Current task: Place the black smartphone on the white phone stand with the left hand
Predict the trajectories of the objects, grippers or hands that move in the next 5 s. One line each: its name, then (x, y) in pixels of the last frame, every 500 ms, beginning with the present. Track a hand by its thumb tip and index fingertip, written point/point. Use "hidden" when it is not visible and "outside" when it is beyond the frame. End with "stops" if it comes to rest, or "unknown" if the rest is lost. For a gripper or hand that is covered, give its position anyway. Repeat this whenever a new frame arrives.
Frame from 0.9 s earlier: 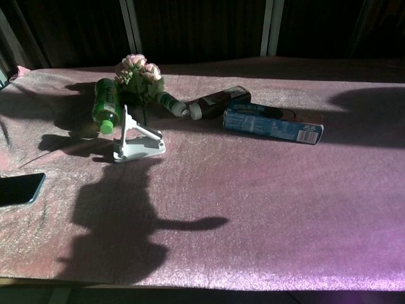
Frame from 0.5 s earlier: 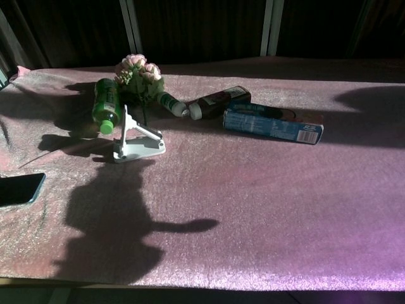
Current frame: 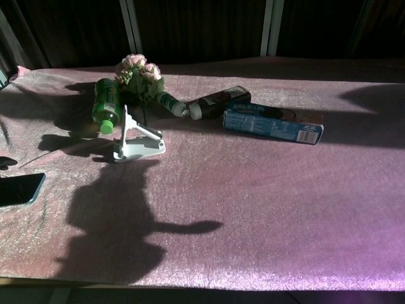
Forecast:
black smartphone with blue back: (8, 191) (8, 191) (7, 193) (5, 195) (6, 194) (7, 181) (3, 131) (28, 88) (82, 91) (103, 94) (111, 108)
black five-fingered robot hand: (0, 196)/(17, 162) (0, 205)/(27, 166) (0, 209)/(26, 173) (0, 210)/(26, 178) (0, 209)/(28, 177) (1, 198)/(32, 163) (0, 147)/(17, 117) (25, 88)/(39, 75) (80, 89)/(86, 79) (102, 96)/(101, 80) (109, 110)/(107, 83)

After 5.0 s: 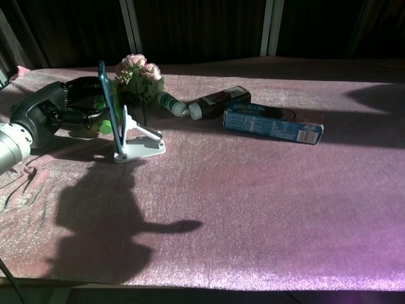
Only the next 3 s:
black smartphone with blue back: (111, 108) (112, 111) (113, 113) (114, 115) (118, 115) (123, 115) (123, 115)
black five-fingered robot hand: (109, 110)/(107, 83) (111, 114)/(109, 86) (113, 117)/(110, 87) (114, 118)/(109, 85) (113, 117)/(106, 79) (110, 112)/(101, 69) outside

